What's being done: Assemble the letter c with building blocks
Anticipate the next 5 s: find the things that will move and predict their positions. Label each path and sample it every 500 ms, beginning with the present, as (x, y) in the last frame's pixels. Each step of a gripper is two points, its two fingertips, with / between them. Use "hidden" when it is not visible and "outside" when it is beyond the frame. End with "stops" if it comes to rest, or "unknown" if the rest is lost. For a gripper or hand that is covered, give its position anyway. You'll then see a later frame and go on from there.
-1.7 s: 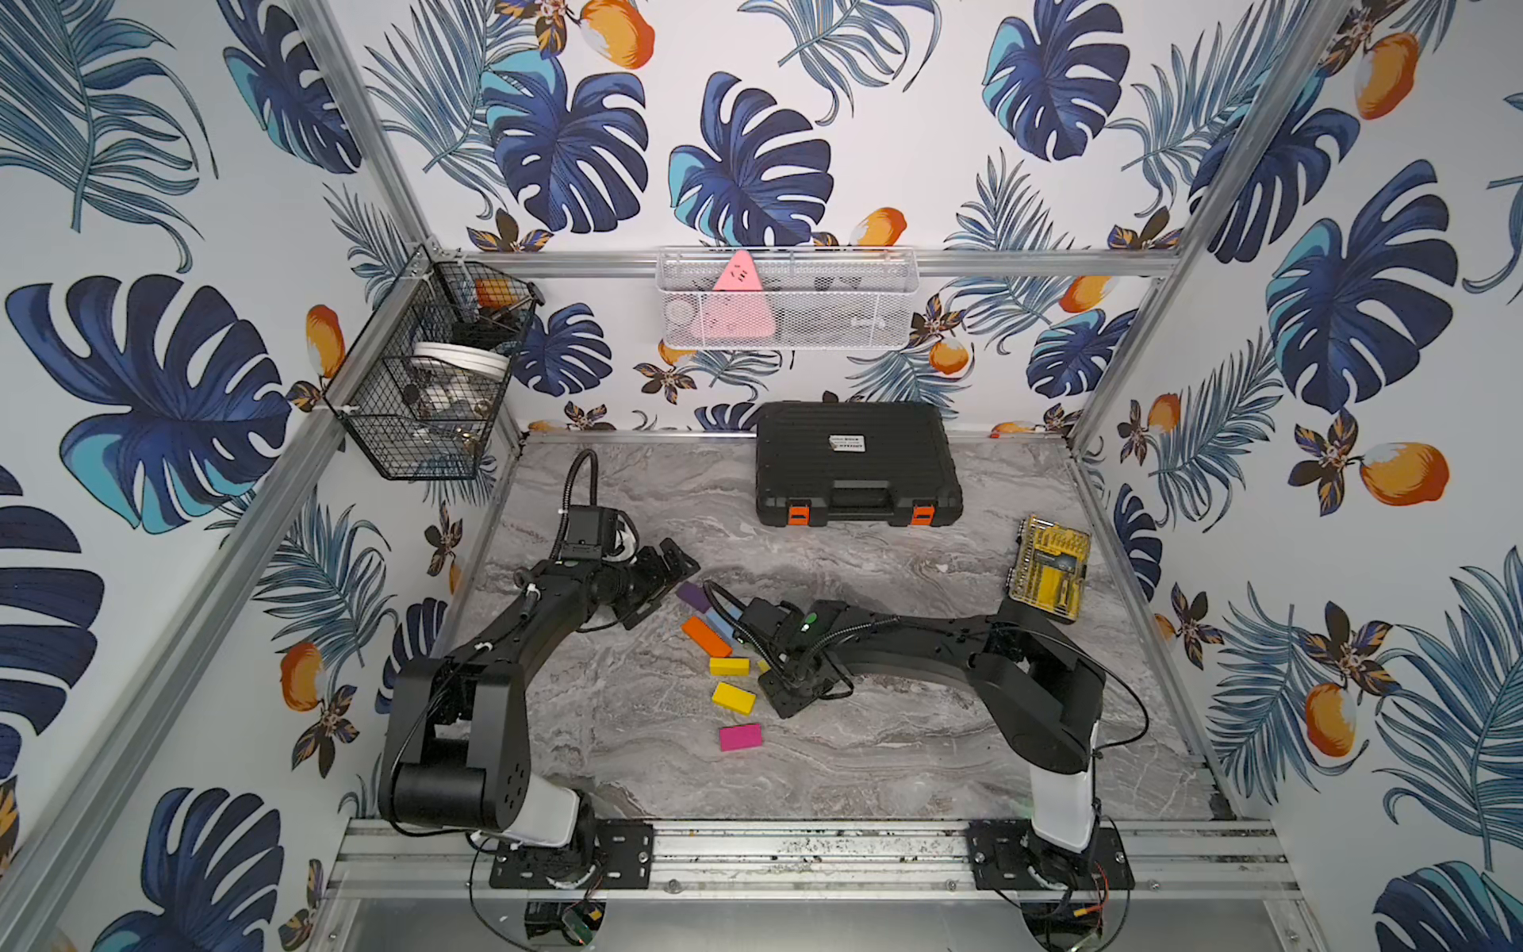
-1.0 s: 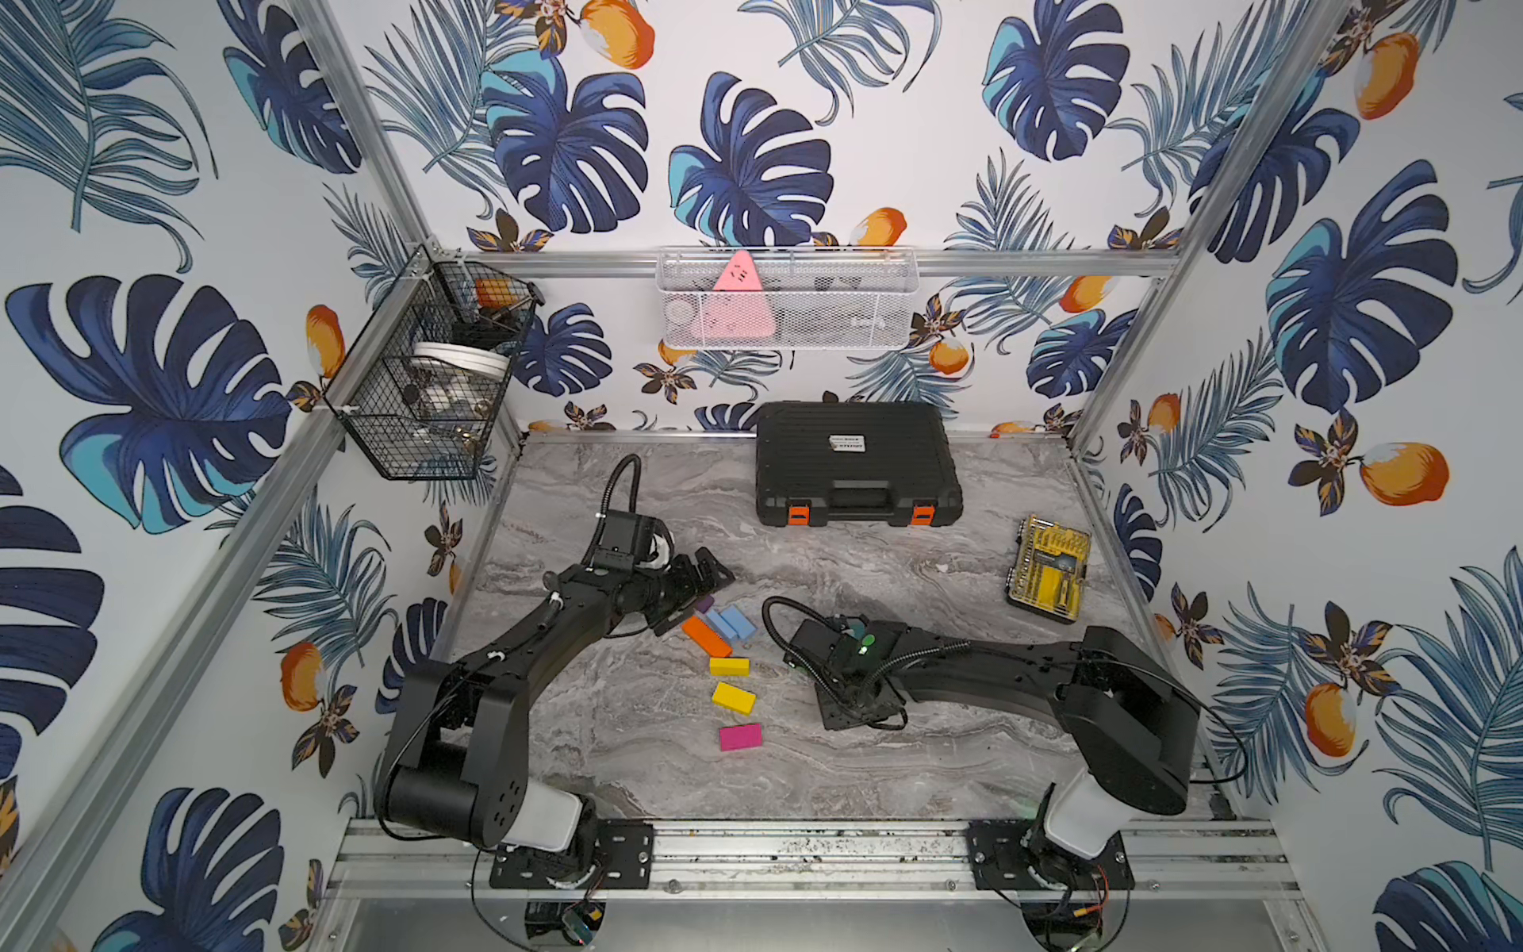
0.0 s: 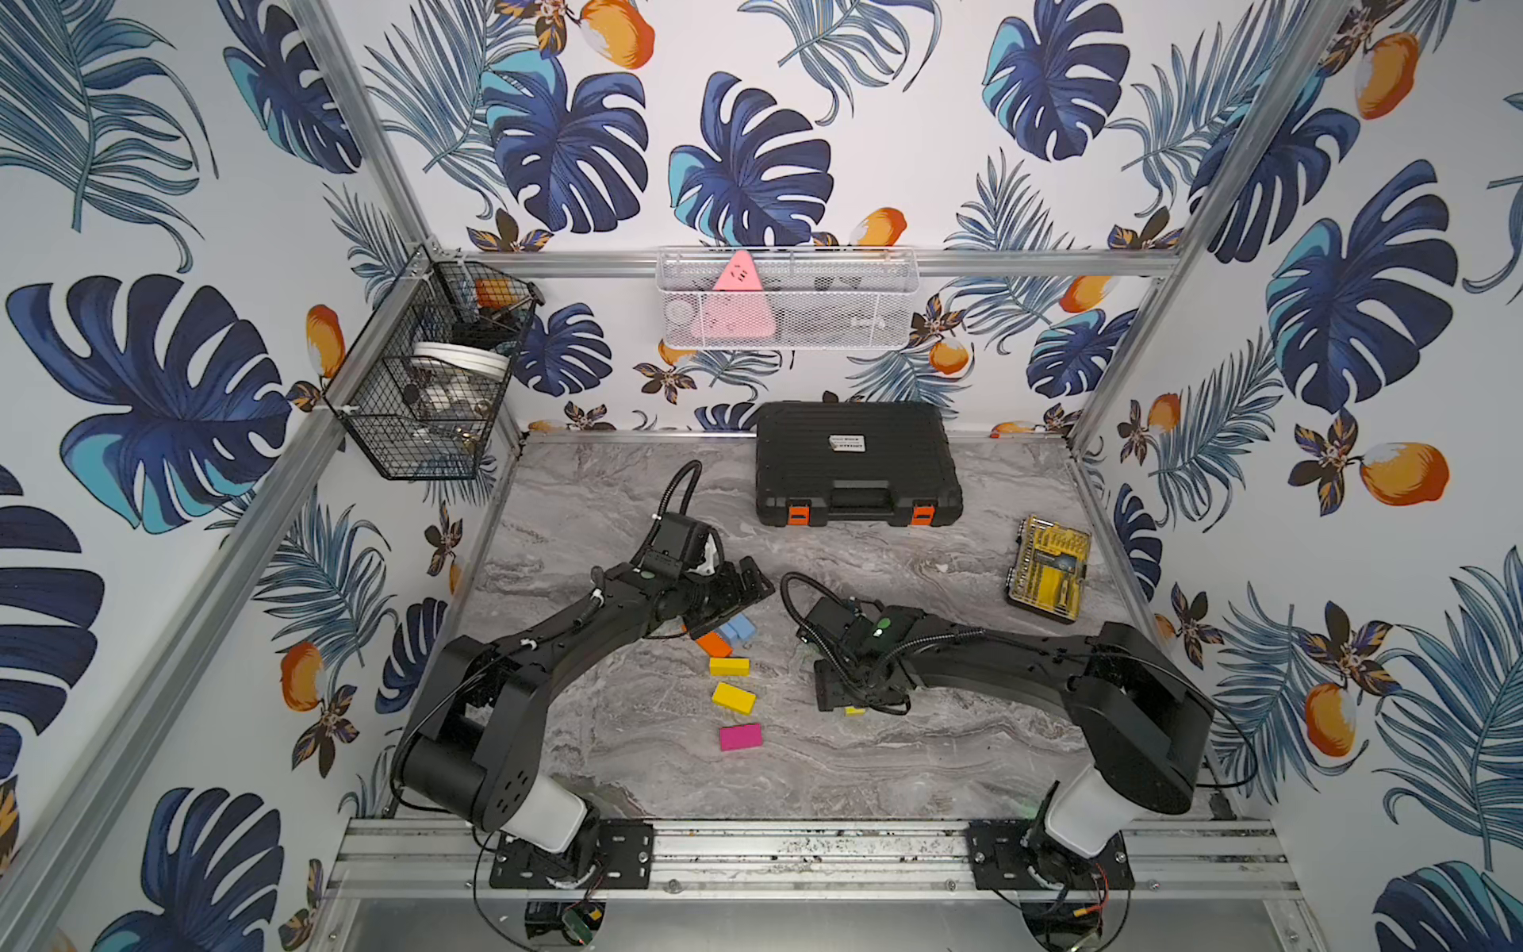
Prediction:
right gripper: (823, 678)/(833, 707) (830, 688)/(842, 718) (838, 697)/(852, 728) (829, 685)/(840, 715) (823, 677)/(833, 706) (823, 673)/(832, 702) (827, 674)/(834, 702) (842, 685)/(851, 716) (851, 697)/(860, 728) (844, 701)/(853, 730) (839, 698)/(848, 727)

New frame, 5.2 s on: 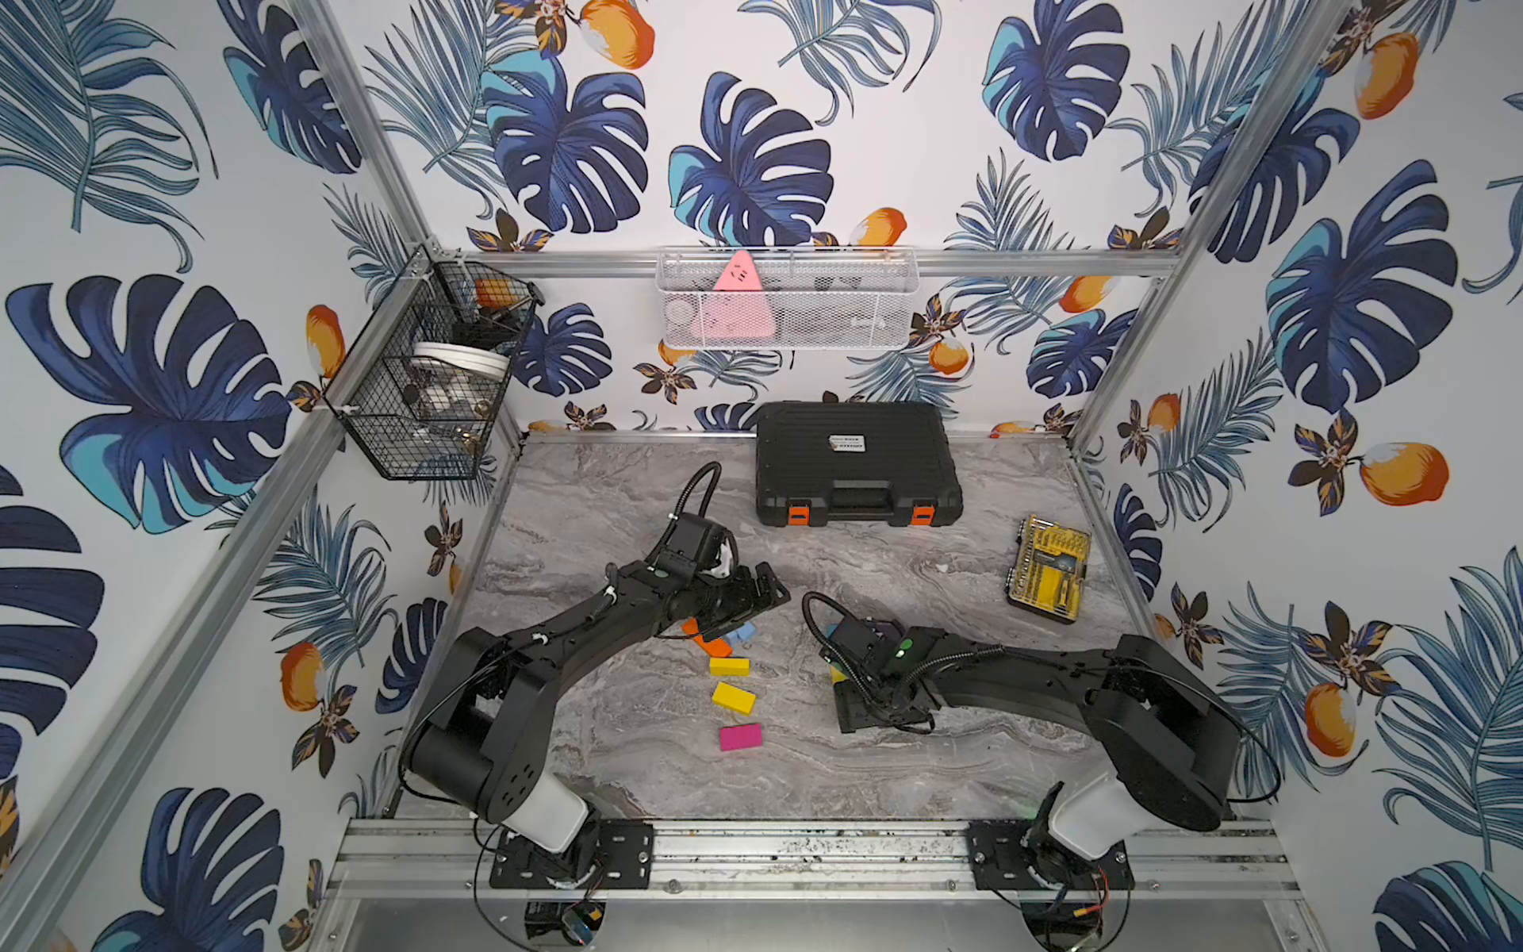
left gripper: (790, 595)/(769, 612) (820, 617)/(796, 631) (828, 615)/(805, 629) (830, 607)/(809, 621) (823, 602)/(801, 619) (821, 603)/(800, 620) (809, 594)/(788, 612) (755, 572)/(735, 591) (705, 564)/(686, 583) stops
right gripper: (838, 697)/(847, 726) (857, 668)/(861, 700) (856, 675)/(861, 709) (850, 693)/(857, 726) (846, 687)/(853, 721) (845, 684)/(852, 717) (829, 671)/(834, 706) (782, 671)/(790, 706) (737, 705)/(755, 738) (724, 734)/(747, 765) (716, 745)/(742, 776)

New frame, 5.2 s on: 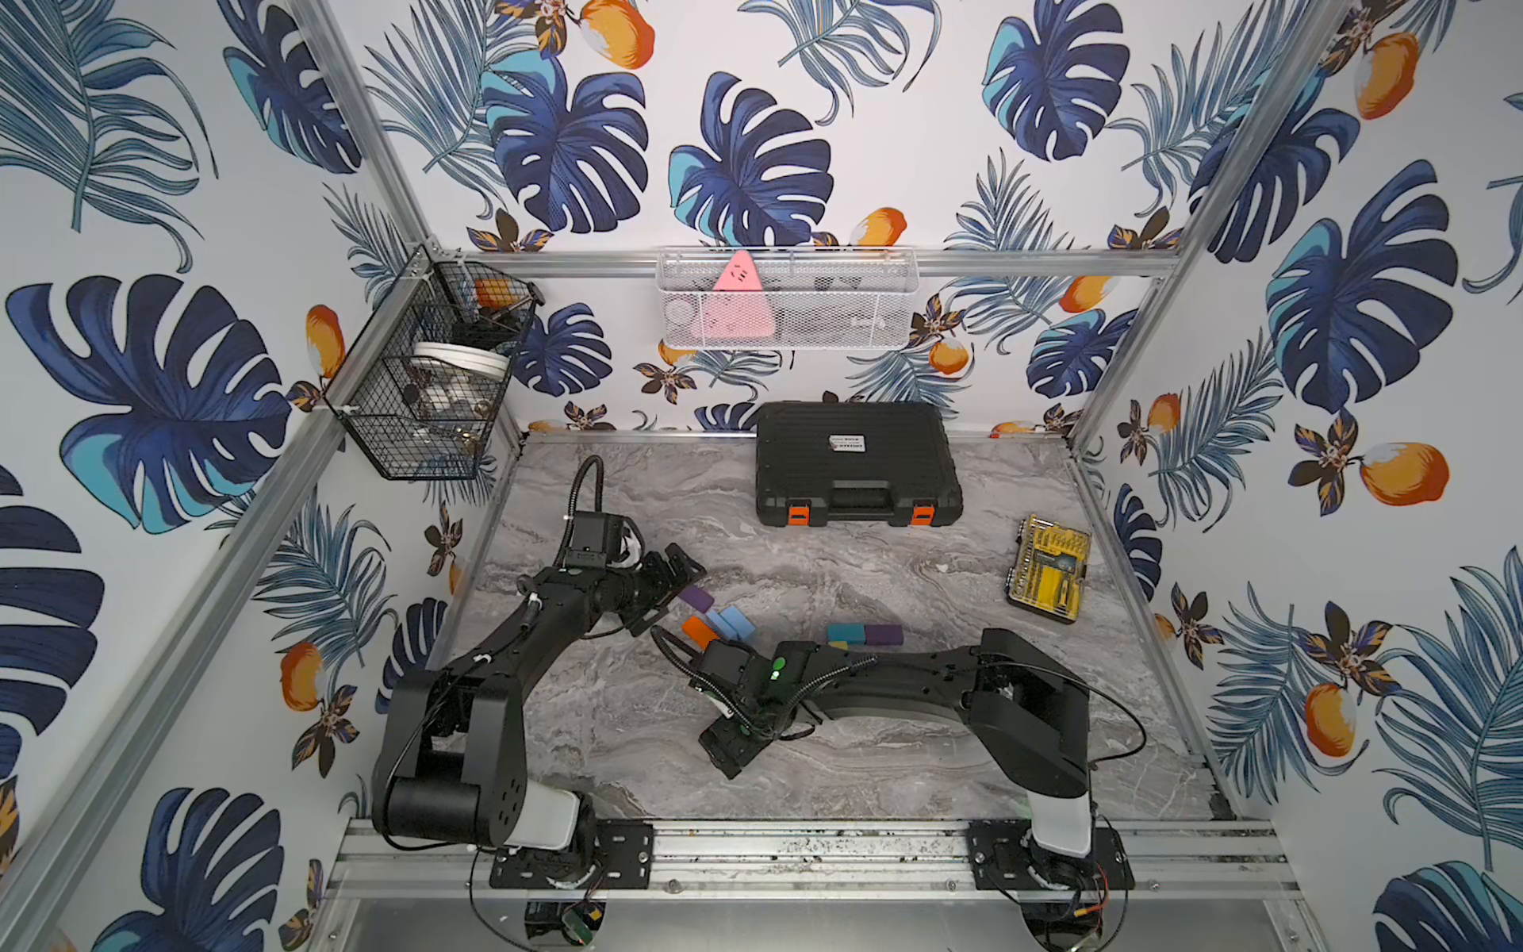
left gripper: (704, 571)/(683, 590) (671, 559)/(652, 581) (653, 565)/(634, 587) (653, 568)/(634, 589) (656, 570)/(637, 591) (682, 578)/(662, 598) (735, 594)/(713, 613) (770, 599)/(746, 616) (776, 600)/(754, 616) (773, 594)/(752, 611) (770, 588)/(748, 604)
right gripper: (707, 740)/(731, 771) (704, 735)/(721, 766) (698, 733)/(713, 764) (697, 732)/(712, 763) (706, 731)/(719, 762) (753, 726)/(764, 756) (818, 711)/(828, 738) (832, 703)/(841, 731) (829, 700)/(839, 729) (824, 696)/(833, 726) (819, 691)/(827, 724)

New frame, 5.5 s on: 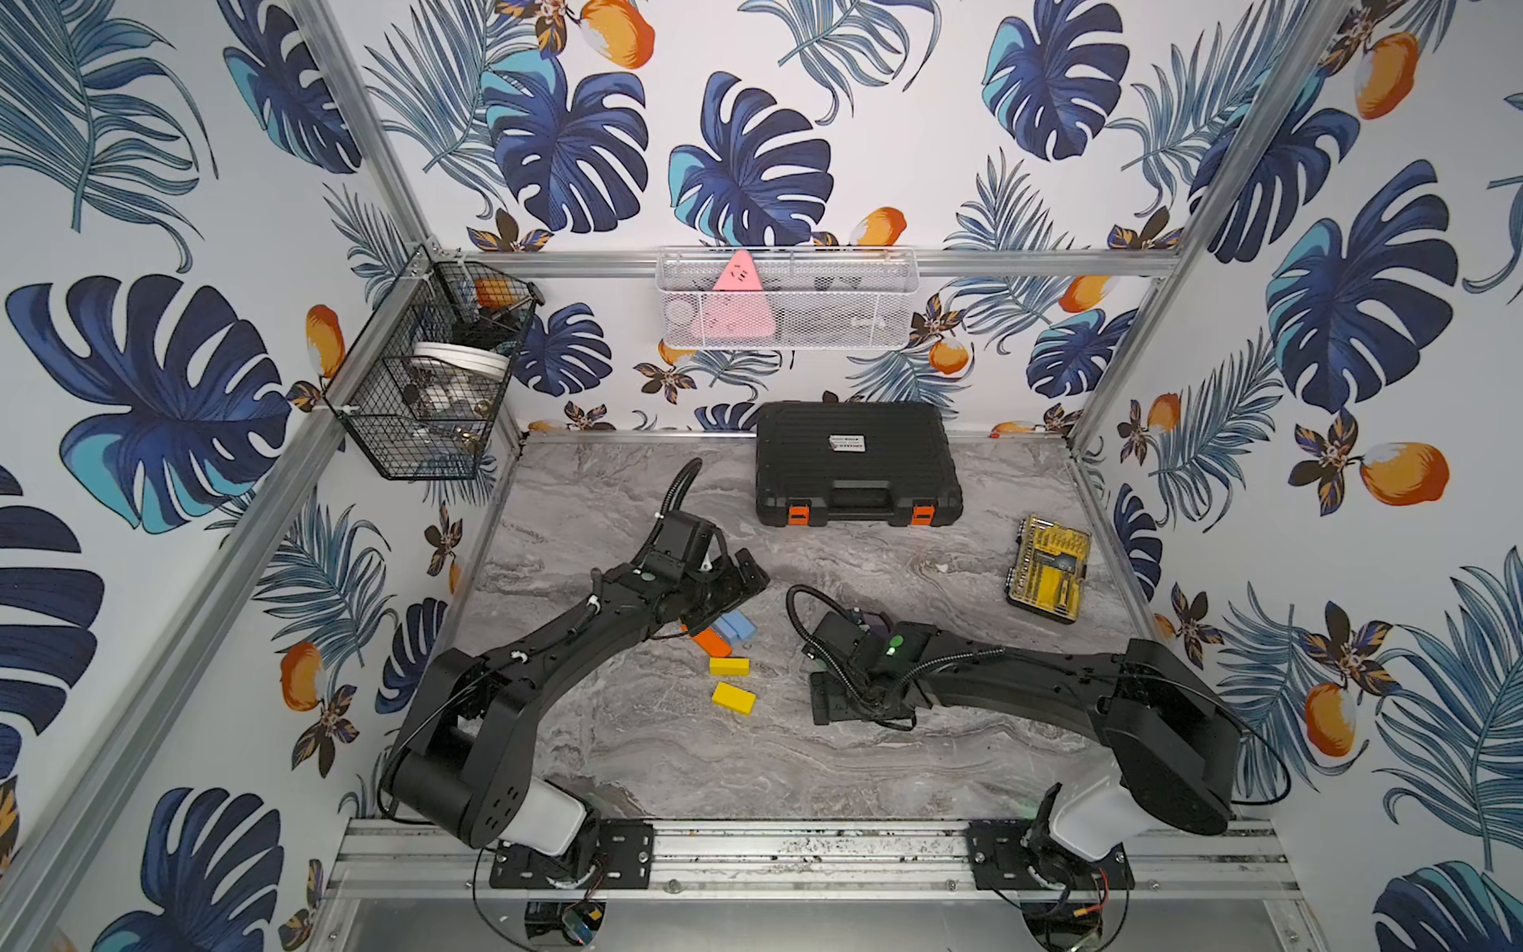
short yellow block: (733, 700) hidden hidden (745, 704) hidden hidden hidden hidden hidden (914, 700) (914, 700)
left gripper: (766, 581)/(745, 597) (698, 565)/(678, 585) (680, 568)/(661, 587) (681, 567)/(662, 586) (709, 571)/(689, 590) (760, 582)/(739, 600) (798, 591)/(777, 607) (811, 598)/(790, 613) (825, 605)/(803, 618) (842, 609)/(820, 621) (864, 609)/(843, 621)
right gripper: (814, 685)/(821, 721) (739, 690)/(753, 725) (712, 696)/(730, 728) (724, 708)/(744, 739) (812, 688)/(823, 717) (894, 674)/(895, 703) (897, 687)/(897, 717) (897, 667)/(894, 698) (897, 647)/(892, 678) (903, 632)/(895, 662) (917, 623)/(907, 652)

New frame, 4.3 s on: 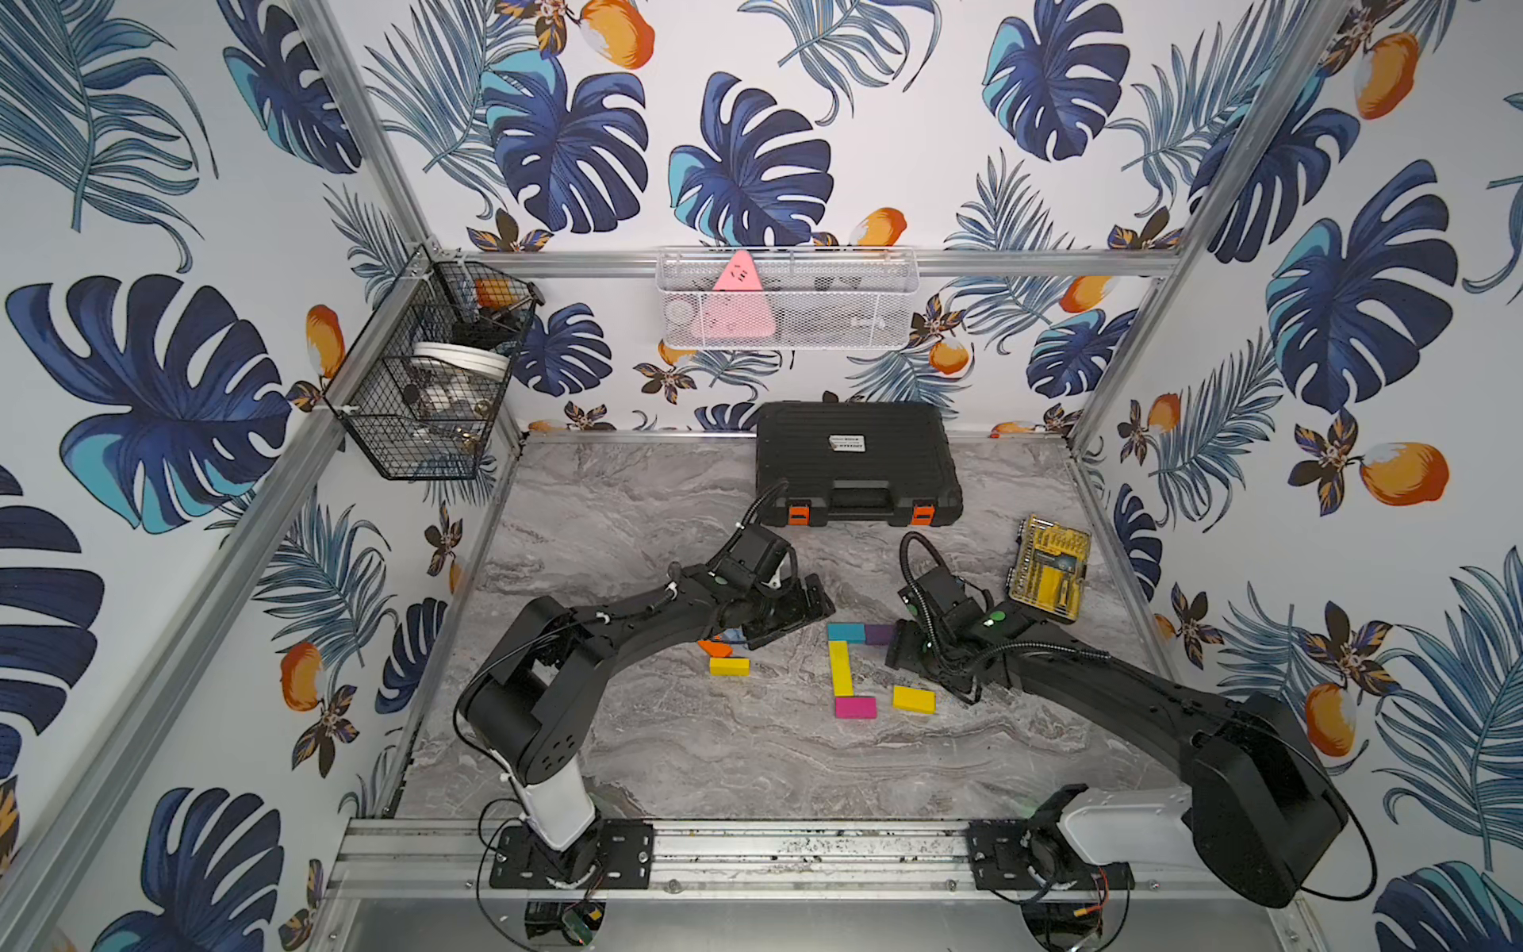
left gripper: (833, 609)/(811, 621) (855, 609)/(834, 621) (875, 609)/(853, 622) (875, 611)/(854, 625) (857, 620)/(836, 632) (870, 634)/(849, 646) (879, 638)/(855, 650) (874, 635)/(850, 648) (842, 624)/(819, 637) (811, 612)/(787, 626) (803, 611)/(780, 625)
right gripper: (897, 635)/(890, 666) (912, 626)/(902, 656) (924, 619)/(912, 647) (925, 618)/(913, 647) (923, 617)/(911, 645) (924, 619)/(911, 648) (926, 621)/(911, 650) (923, 625)/(909, 654) (907, 644)/(898, 675) (891, 663)/(887, 696) (887, 672)/(886, 707)

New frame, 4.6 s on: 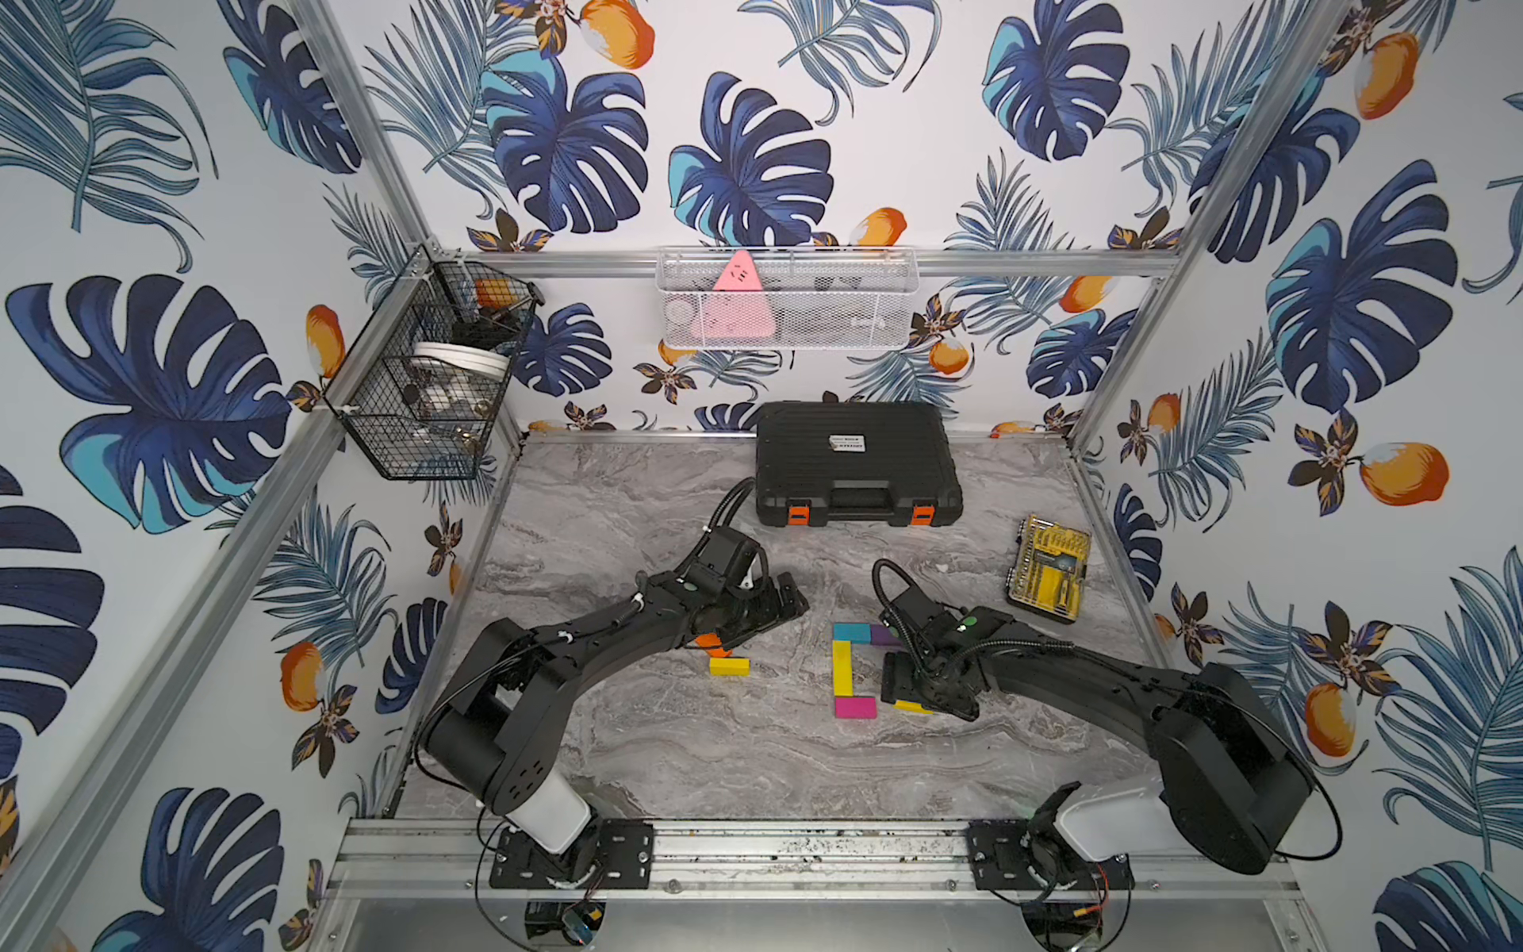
left gripper: (804, 609)/(781, 624) (803, 611)/(779, 626) (802, 614)/(778, 628) (802, 614)/(778, 628) (819, 628)/(795, 643) (841, 656)/(817, 671) (852, 665)/(829, 680) (860, 668)/(836, 681) (866, 669)/(842, 682) stops
right gripper: (888, 666)/(885, 700) (887, 674)/(886, 708) (886, 682)/(887, 717) (878, 685)/(880, 720) (882, 683)/(883, 719) (897, 701)/(897, 736) (899, 701)/(899, 736) (897, 696)/(898, 731) (901, 682)/(899, 716) (911, 668)/(901, 699) (909, 670)/(898, 701)

